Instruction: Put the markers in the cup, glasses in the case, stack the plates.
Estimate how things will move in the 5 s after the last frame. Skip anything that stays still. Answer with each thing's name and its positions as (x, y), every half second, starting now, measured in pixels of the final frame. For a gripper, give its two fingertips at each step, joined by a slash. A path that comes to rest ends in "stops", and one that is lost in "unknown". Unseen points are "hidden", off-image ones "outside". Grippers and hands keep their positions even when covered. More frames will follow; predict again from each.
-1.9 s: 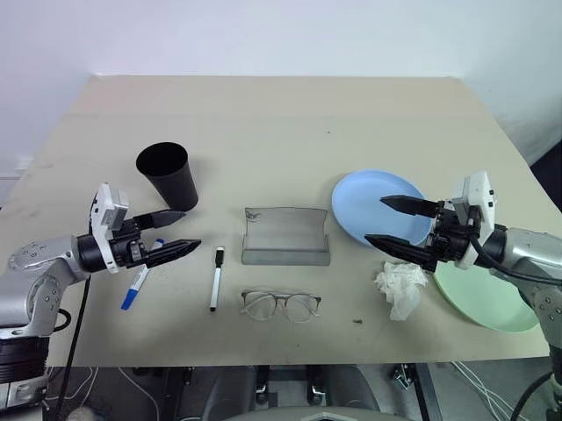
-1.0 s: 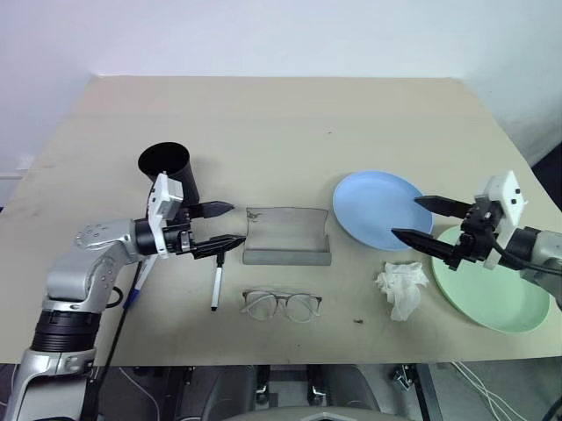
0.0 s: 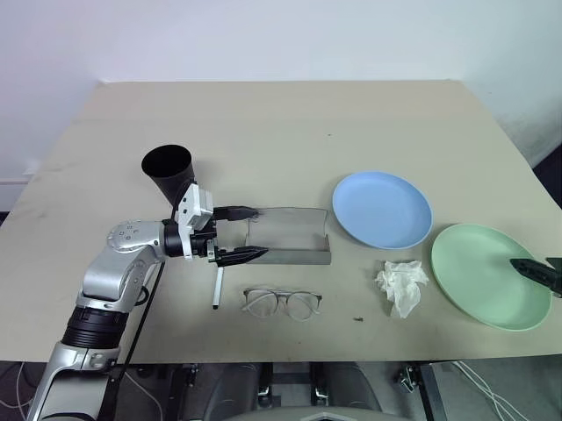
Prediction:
green plate: (492, 278) (488, 276) (484, 275) (466, 199) (410, 193) (392, 202) (385, 207) stops
crumpled white tissue: (402, 288) (402, 288) (402, 288) (402, 288) (402, 288) (402, 288) (402, 288) (402, 288) (402, 288) (400, 265) (405, 203)
left gripper: (259, 211)/(269, 249) (256, 212)/(266, 250) (253, 213)/(263, 250) (250, 208)/(261, 243) (247, 210)/(259, 245) (244, 208)/(257, 243) (244, 207)/(257, 241) (242, 204)/(256, 237) (243, 202)/(256, 235) stops
right gripper: (545, 259)/(509, 261) (542, 262)/(521, 262) (539, 266)/(533, 263) (526, 190)/(521, 186) (461, 183)/(456, 180) (442, 184)/(432, 185) (444, 171)/(417, 188) (417, 214)/(403, 244) (400, 265)/(390, 300) (401, 253)/(395, 273) (407, 203)/(405, 209)

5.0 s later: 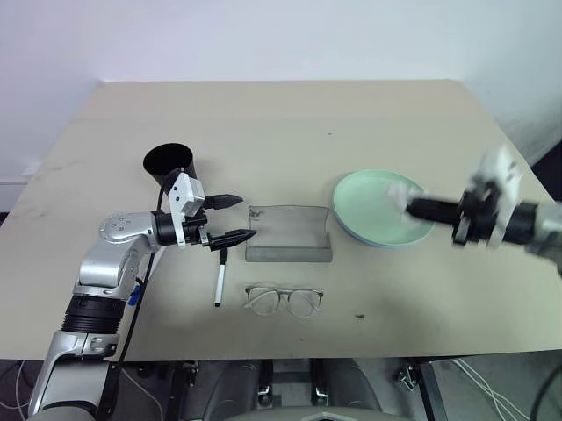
crumpled white tissue: (405, 203) hidden hidden hidden hidden (379, 190) (379, 190) (379, 190) (379, 190) (379, 190) hidden
eyeglasses: (282, 304) (282, 304) (282, 304) (282, 304) (282, 304) (282, 304) (282, 304) (282, 304) (282, 304) (281, 302) (279, 291)
left gripper: (244, 199)/(257, 232) (240, 199)/(254, 231) (236, 199)/(250, 230) (232, 198)/(248, 230) (232, 206)/(244, 240) (225, 224)/(229, 264) (221, 234)/(220, 278) (222, 235)/(222, 278) stops
right gripper: (407, 203)/(405, 209) (375, 201)/(371, 212) (342, 199)/(336, 215) (305, 211)/(300, 233) (282, 259)/(282, 285) (284, 274)/(284, 299) (285, 279)/(285, 304) (281, 284)/(281, 304) (277, 289)/(278, 305) (275, 288)/(277, 302) (276, 279)/(278, 289)

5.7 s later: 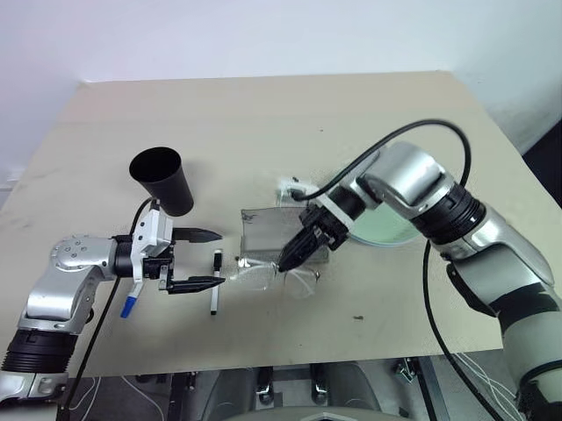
eyeglasses: (277, 276) (285, 224) (284, 242) (283, 244) (283, 245) (283, 245) (283, 245) (283, 245) hidden hidden hidden
gray glasses case: (287, 236) (280, 238) (280, 238) (280, 238) (280, 238) (280, 238) (280, 238) (279, 241) (278, 248) stops
left gripper: (222, 237)/(226, 280) (214, 235)/(220, 275) (212, 237)/(219, 278) (212, 239)/(219, 280) (213, 238)/(220, 279) (213, 238)/(220, 279) (212, 238)/(220, 279) (209, 234)/(217, 274) (200, 232)/(209, 271) (189, 232)/(200, 270) (174, 234)/(188, 272)
right gripper: (278, 265)/(279, 271) (285, 216)/(287, 221) (283, 236)/(284, 241) (281, 239)/(283, 244) (280, 238)/(282, 247) (279, 229)/(282, 245) (278, 194)/(281, 209) (279, 194)/(282, 197) (275, 233)/(278, 237) (276, 246)/(278, 249) (266, 246)/(267, 249)

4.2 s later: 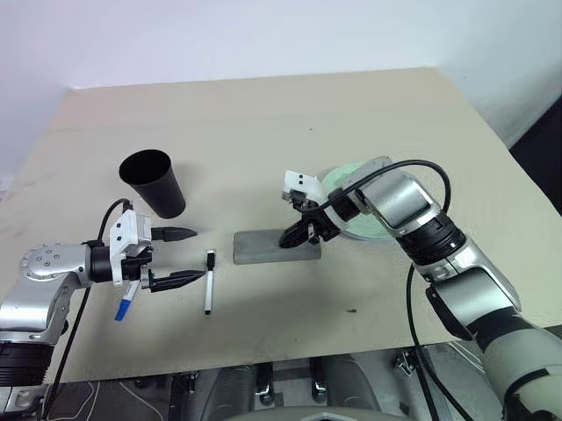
blue-capped marker: (134, 286) (134, 286) (134, 286) (134, 286) (134, 286) (134, 286) (134, 286) (134, 286) (139, 280) (137, 274) (104, 248)
left gripper: (198, 233)/(206, 272) (183, 232)/(196, 269) (169, 236)/(184, 274) (157, 235)/(175, 271) (147, 235)/(168, 270) (126, 250)/(153, 276) (109, 265)/(142, 282) (113, 274)/(146, 285) (121, 269)/(156, 280) (132, 266)/(151, 272) (107, 242)/(114, 244)
right gripper: (278, 244)/(281, 247) (274, 247)/(276, 251) (260, 245)/(262, 248) (257, 249)/(259, 253) (260, 251)/(261, 254) (253, 227)/(254, 231) (252, 195)/(250, 207) (266, 169)/(258, 200) (275, 160)/(264, 196) (281, 162)/(267, 196) (285, 159)/(271, 191)

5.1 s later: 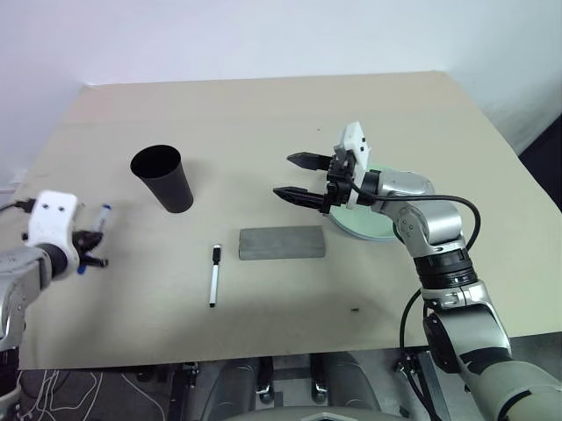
blue-capped marker: (94, 239) (45, 100) (118, 94) (132, 115) (148, 138) (159, 164) (159, 173) stops
black-capped marker: (215, 278) (215, 278) (215, 278) (215, 278) (215, 278) (215, 278) (215, 278) (215, 278) (215, 278) (215, 278) (196, 278)
left gripper: (97, 233)/(104, 236) (35, 95)/(52, 96) (111, 89)/(126, 93) (125, 111)/(139, 113) (139, 125)/(155, 128) (142, 128)/(167, 135) (126, 114)/(158, 122) (149, 171)/(183, 185) (176, 236)/(210, 248) (191, 267)/(225, 279) (195, 268)/(203, 270)
right gripper: (286, 157)/(272, 189) (287, 145)/(273, 179) (293, 146)/(278, 181) (295, 150)/(280, 186) (295, 155)/(281, 192) (296, 157)/(282, 194) (298, 157)/(283, 193) (295, 154)/(280, 189) (290, 154)/(276, 189) (291, 157)/(276, 191) (292, 160)/(278, 194)

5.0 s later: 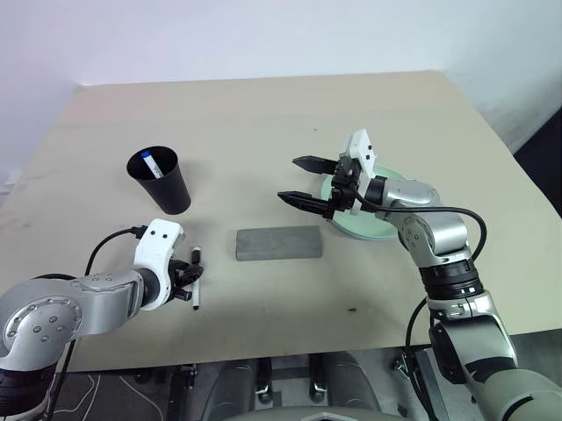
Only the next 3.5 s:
black-capped marker: (196, 278) (184, 272) (160, 196) (137, 120) (125, 90) (133, 121) (144, 139) (160, 174)
left gripper: (195, 268)/(203, 270) (187, 259)/(195, 261) (159, 182)/(169, 184) (131, 106)/(142, 107) (117, 78)/(127, 77) (126, 109)/(136, 109) (131, 119)/(148, 120) (123, 119)/(162, 128)

